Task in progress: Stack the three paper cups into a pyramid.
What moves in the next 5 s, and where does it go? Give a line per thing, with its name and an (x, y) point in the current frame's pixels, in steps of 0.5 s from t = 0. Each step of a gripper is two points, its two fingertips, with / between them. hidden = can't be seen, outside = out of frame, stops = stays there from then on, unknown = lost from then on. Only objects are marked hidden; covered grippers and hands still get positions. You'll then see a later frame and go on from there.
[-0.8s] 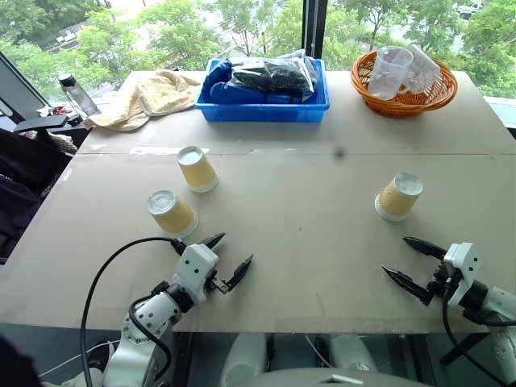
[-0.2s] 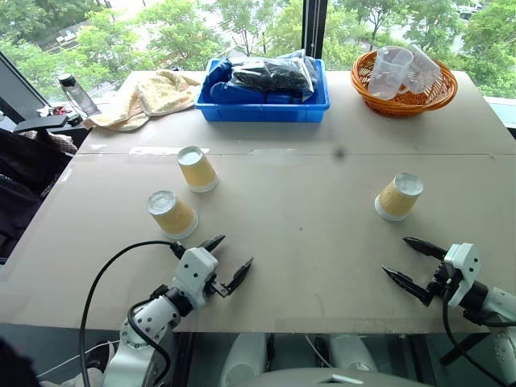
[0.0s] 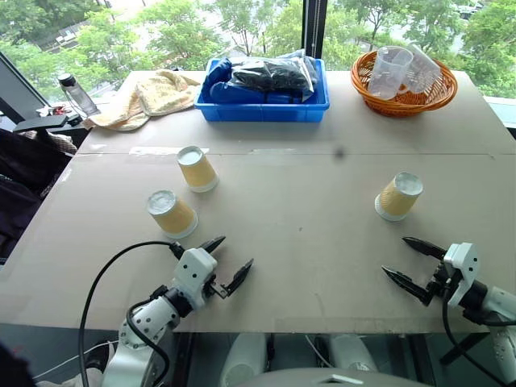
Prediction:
yellow paper cup: (173, 214) (173, 213) (173, 212) (173, 212) (212, 216) (277, 222) (308, 227) (293, 230) (293, 231) (297, 231) (298, 231)
yellow paper cup: (198, 168) (198, 168) (198, 168) (198, 168) (198, 168) (198, 168) (198, 168) (198, 168) hidden (205, 164) (212, 161)
left gripper: (226, 236)/(253, 259) (154, 224)/(194, 231) (137, 210)/(179, 214) (150, 197)/(190, 203) (199, 195)/(232, 206) (275, 199)/(295, 220) (315, 203)/(326, 233) (299, 195)/(311, 230) (256, 140)/(284, 170) (165, 152)/(205, 158) (180, 146)/(214, 158)
right gripper: (381, 266)/(402, 238) (366, 252)/(382, 218) (358, 241)/(371, 204) (356, 238)/(369, 201) (365, 241)/(379, 204) (380, 244)/(397, 209) (388, 245)/(407, 211) (384, 243)/(404, 208) (381, 243)/(399, 207) (381, 235)/(397, 198) (379, 234)/(395, 198)

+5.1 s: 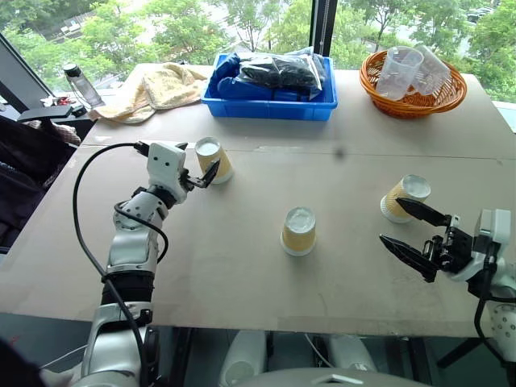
yellow paper cup: (298, 231) (298, 231) (301, 233) (312, 239) stops
yellow paper cup: (214, 160) (220, 160) (234, 177) (273, 235) stops
yellow paper cup: (405, 198) (405, 198) (404, 198) (400, 197) (400, 197) (400, 197) (399, 192) (398, 186) (397, 181) (328, 203) (298, 214)
left gripper: (188, 143)/(220, 158) (208, 139)/(240, 151) (226, 156)/(250, 170) (280, 212)/(292, 243) (280, 207)/(291, 245) (285, 184)/(292, 231) (278, 177)/(286, 223) (268, 173)/(279, 216) (257, 169)/(271, 210) (225, 177)/(235, 217) (215, 179)/(220, 223)
right gripper: (379, 235)/(395, 198) (376, 236)/(393, 200) (376, 234)/(394, 198) (377, 234)/(394, 199) (379, 231)/(399, 199) (390, 209)/(420, 188) (390, 197)/(421, 180) (388, 186)/(417, 172) (386, 176)/(413, 165) (317, 206)/(336, 181) (287, 221)/(301, 189)

